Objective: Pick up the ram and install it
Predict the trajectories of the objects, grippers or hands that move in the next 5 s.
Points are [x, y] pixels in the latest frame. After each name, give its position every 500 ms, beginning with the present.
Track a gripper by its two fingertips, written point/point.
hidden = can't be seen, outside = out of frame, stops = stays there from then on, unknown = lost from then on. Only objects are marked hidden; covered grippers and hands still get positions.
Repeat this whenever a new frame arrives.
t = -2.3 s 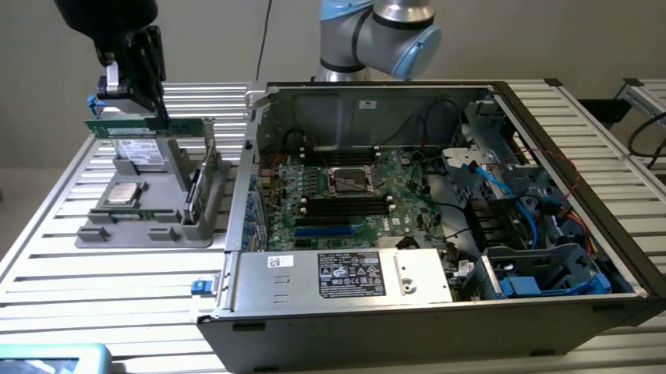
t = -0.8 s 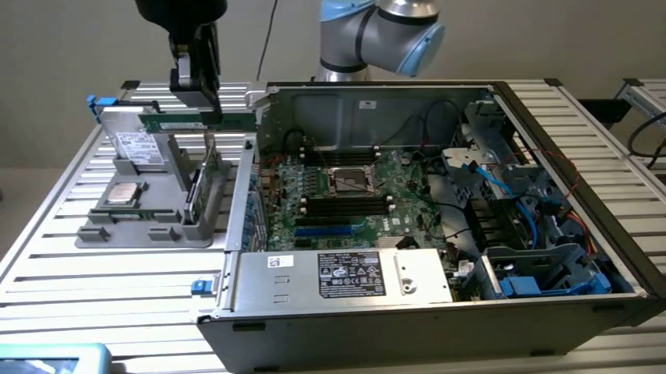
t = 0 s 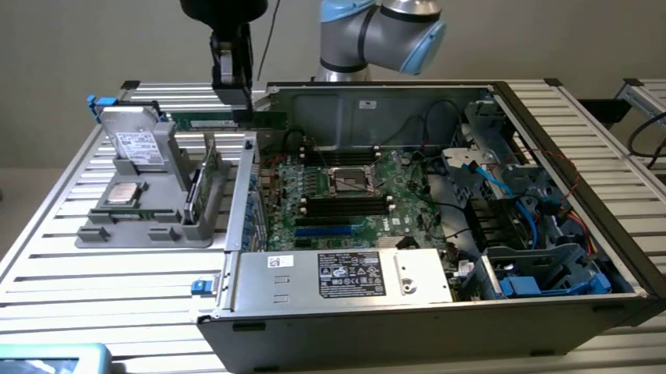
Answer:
green RAM module: [229, 122] [250, 122] [271, 122] [291, 122] [312, 122] [331, 122] [341, 123] stops
gripper: [247, 118]/[246, 120] [266, 118]/[266, 120] [285, 118]/[285, 120] [305, 119]/[305, 121] [324, 119]/[324, 121] [344, 120]/[345, 122] [359, 121]/[359, 123] stops

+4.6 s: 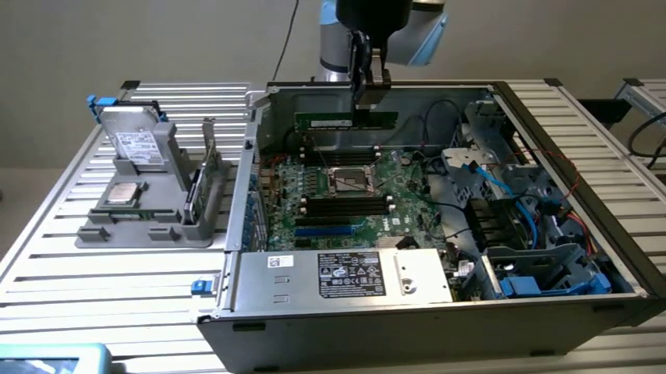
green RAM module: [347, 122] [346, 123] [346, 126] [346, 130] [346, 134] [346, 138] [347, 141] [348, 144] [349, 146] [350, 148] [350, 151]
gripper: [359, 119]/[359, 120] [358, 120]/[359, 122] [358, 124]/[358, 126] [357, 128]/[358, 129] [357, 132]/[357, 133] [358, 135]/[358, 137] [359, 139]/[359, 141] [361, 142]/[361, 144] [361, 144]/[362, 146] stops

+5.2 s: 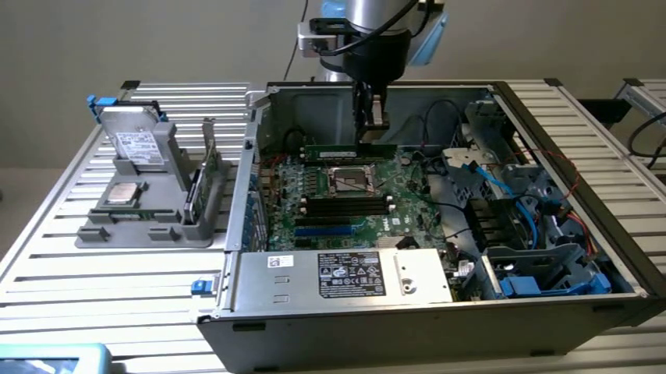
green RAM module: [351, 153] [351, 156] [352, 159] [352, 162] [352, 165] [353, 169] [353, 171] [353, 174] [352, 176] stops
gripper: [362, 150]/[362, 152] [362, 154]/[362, 156] [363, 158]/[364, 159] [364, 161]/[364, 163] [363, 163]/[364, 165] [363, 167]/[364, 168] [363, 170]/[364, 172] [363, 172]/[363, 174] [363, 174]/[363, 175] [362, 178]/[363, 179] [362, 180]/[362, 182]

